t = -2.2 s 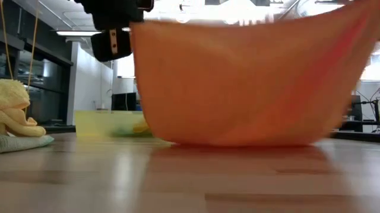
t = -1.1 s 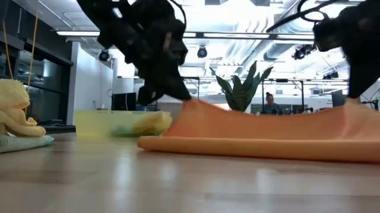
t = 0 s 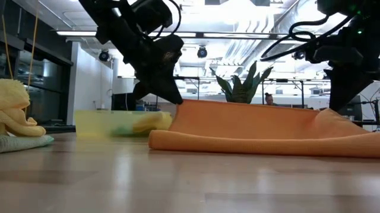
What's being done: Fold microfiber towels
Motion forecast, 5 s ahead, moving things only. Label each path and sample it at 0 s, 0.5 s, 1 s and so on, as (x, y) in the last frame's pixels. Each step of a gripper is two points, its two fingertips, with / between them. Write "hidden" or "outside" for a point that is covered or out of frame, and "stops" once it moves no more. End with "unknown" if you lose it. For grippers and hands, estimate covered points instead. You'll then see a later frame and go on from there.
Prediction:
orange microfiber towel: (268, 132) (268, 132) (265, 138) (265, 141) (265, 142) (265, 142) (265, 142) (263, 142) stops
robot's left gripper: (181, 103)/(181, 103) (180, 104)/(180, 104) (184, 101)/(184, 101) (183, 101)/(185, 99) (175, 85)/(180, 75) (186, 67)/(187, 50) (187, 106)/(191, 95) (195, 147)/(197, 144) (204, 131)/(204, 131) (160, 94)/(160, 93) (161, 118)/(166, 112)
robot's right gripper: (334, 112)/(334, 112) (342, 114)/(342, 114) (345, 115)/(348, 115) (345, 116)/(353, 115) (346, 110)/(357, 113) (313, 109)/(319, 116) (317, 131)/(318, 131) (309, 146)/(309, 146) (288, 133)/(288, 133) (290, 118)/(290, 118) (280, 119)/(280, 119)

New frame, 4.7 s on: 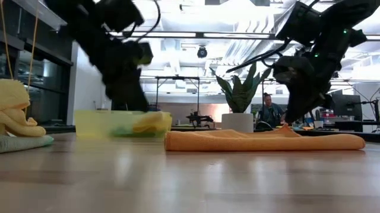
robot's left gripper: (147, 112)/(148, 110) (160, 134)/(168, 126) (174, 141)/(183, 136) (171, 133)/(171, 133) (205, 97)/(205, 97) (218, 117)/(218, 116) (196, 97)/(202, 88) (190, 118)/(190, 117) (181, 142)/(181, 142) (181, 134)/(181, 134) (188, 114)/(188, 114)
robot's right gripper: (287, 123)/(287, 123) (279, 119)/(279, 119) (278, 119)/(278, 119) (278, 119)/(278, 119) (276, 117)/(276, 117) (277, 117)/(277, 117) (277, 117)/(277, 117) (277, 118)/(277, 118) (277, 118)/(277, 118) (278, 118)/(278, 118) (280, 120)/(280, 120)

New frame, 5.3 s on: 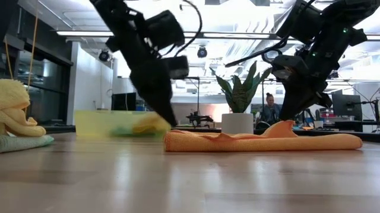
robot's left gripper: (174, 126)/(174, 126) (169, 135)/(169, 135) (167, 133)/(167, 133) (183, 99)/(183, 99) (200, 91)/(199, 90) (237, 114)/(235, 119) (234, 115)/(233, 126) (233, 124)/(231, 135) (228, 123)/(227, 138) (225, 116)/(223, 131) (221, 115)/(220, 122)

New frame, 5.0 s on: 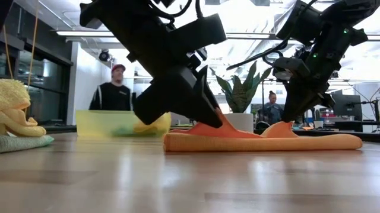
orange microfiber towel: (258, 138) (258, 138) (256, 137) (255, 138) (257, 139) (258, 140) (258, 140) (258, 140) (258, 140) (269, 140) (303, 138)
robot's left gripper: (221, 115)/(220, 122) (205, 123)/(205, 123) (195, 115)/(195, 115) (181, 120)/(181, 120) (183, 119)/(183, 119) (178, 118)/(181, 122) (184, 38)/(188, 29) (151, 1)/outside (149, 5)/outside (149, 6)/outside (150, 8)/outside
robot's right gripper: (284, 122)/(284, 122) (283, 122)/(283, 122) (288, 124)/(288, 124) (293, 127)/(293, 127) (292, 126)/(292, 126) (292, 126)/(292, 126) (292, 118)/(294, 119) (308, 133)/(327, 139) (303, 144)/(318, 147) (310, 149)/(310, 149) (350, 129)/(350, 129)

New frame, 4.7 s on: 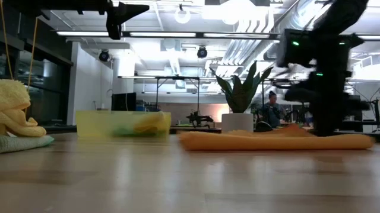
orange microfiber towel: (275, 140) (307, 133) (294, 122) (278, 123) (266, 129) (265, 136) (265, 136) (265, 136) (264, 135) (264, 135) (260, 135)
robot's left gripper: (149, 6)/outside (150, 10)/outside (150, 10)/outside (150, 12)/outside (150, 13)/outside stops
robot's right gripper: (325, 144)/(325, 144) (331, 115)/(331, 115) (286, 95)/(286, 95) (240, 102)/(240, 102) (237, 117)/(237, 117) (224, 107)/(236, 116) (264, 91)/(275, 99) (253, 134)/(254, 134) (215, 110)/(215, 110) (260, 121)/(260, 121) (248, 130)/(248, 130)

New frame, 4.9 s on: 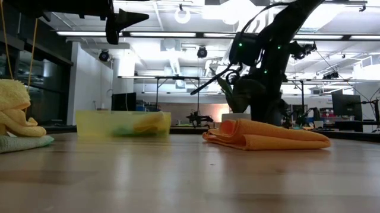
orange microfiber towel: (264, 135) (243, 134) (236, 135) (239, 135) (260, 136) (258, 136) (258, 136) (258, 136) (258, 136) (249, 137) (240, 137)
robot's left gripper: (149, 15)/outside (149, 16)/(150, 0) (149, 18)/(150, 3) (149, 20)/(150, 5) (148, 35)/(150, 21) (159, 70)/(162, 57) (215, 104)/(220, 101) (240, 111)/(247, 109) (240, 121)/(241, 121) (228, 124)/(228, 124) (208, 104)/(208, 104)
robot's right gripper: (254, 132)/(254, 132) (223, 122)/(223, 122) (212, 115)/(212, 115) (264, 140)/(264, 140) (286, 144)/(286, 144) (257, 117)/(257, 117) (293, 106)/(293, 106) (282, 137)/(282, 137) (281, 138)/(281, 138) (281, 154)/(281, 154) (268, 149)/(268, 149)

